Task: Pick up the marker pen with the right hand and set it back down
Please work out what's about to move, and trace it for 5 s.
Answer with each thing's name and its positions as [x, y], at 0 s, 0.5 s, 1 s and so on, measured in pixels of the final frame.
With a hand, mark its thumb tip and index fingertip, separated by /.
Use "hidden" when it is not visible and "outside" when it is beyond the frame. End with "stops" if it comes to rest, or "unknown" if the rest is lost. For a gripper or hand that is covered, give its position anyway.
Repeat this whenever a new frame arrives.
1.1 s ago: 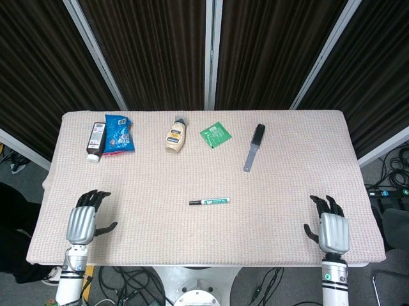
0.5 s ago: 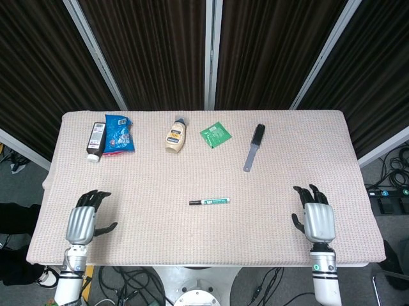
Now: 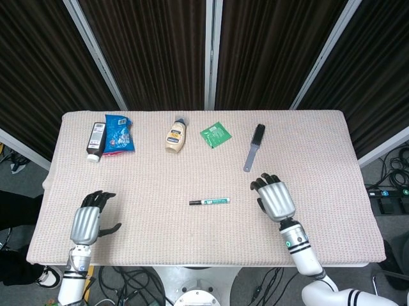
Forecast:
white and green marker pen: [210, 201] [210, 201] [210, 201] [210, 201] [212, 204] [215, 194] [210, 177] [201, 169] [193, 167] [189, 169] [189, 169]
black marker cap: [196, 203] [196, 203] [196, 203] [196, 203] [197, 208] [200, 198] [194, 179] [184, 169] [175, 168] [172, 170] [172, 170]
left hand: [121, 224]/[116, 194] [123, 225]/[118, 195] [123, 225]/[118, 195] [121, 226]/[116, 196] [120, 226]/[115, 196] [123, 221]/[118, 191] [137, 200]/[136, 174] [152, 179]/[153, 158] [165, 174]/[166, 155] [169, 175]/[170, 158] [167, 174]/[168, 159]
right hand: [259, 200]/[252, 188] [238, 201]/[231, 195] [229, 201]/[222, 193] [222, 202]/[215, 193] [220, 203]/[213, 193] [223, 194]/[216, 184] [220, 179]/[214, 167] [212, 171]/[207, 160] [204, 170]/[198, 158] [200, 171]/[195, 159] [200, 171]/[195, 159]

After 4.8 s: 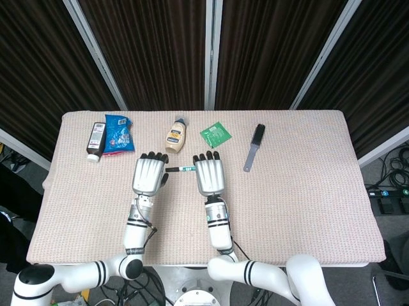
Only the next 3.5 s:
white and green marker pen: [189, 169] [189, 169] [188, 170] [188, 170] [190, 171] [213, 176] [229, 187] [233, 194]
black marker cap: [172, 170] [172, 170] [171, 170] [171, 170] [169, 172] [156, 174] [149, 187] [144, 194]
left hand: [167, 174]/[167, 158] [168, 173]/[169, 160] [169, 172]/[169, 161] [169, 171]/[169, 163] [167, 174]/[166, 167] [154, 177]/[153, 170] [146, 189]/[145, 178] [142, 196]/[141, 170]
right hand: [200, 171]/[195, 159] [200, 171]/[195, 159] [198, 172]/[193, 161] [198, 172]/[192, 161] [200, 173]/[195, 161] [220, 178]/[215, 167] [237, 190]/[232, 175] [245, 200]/[241, 170]

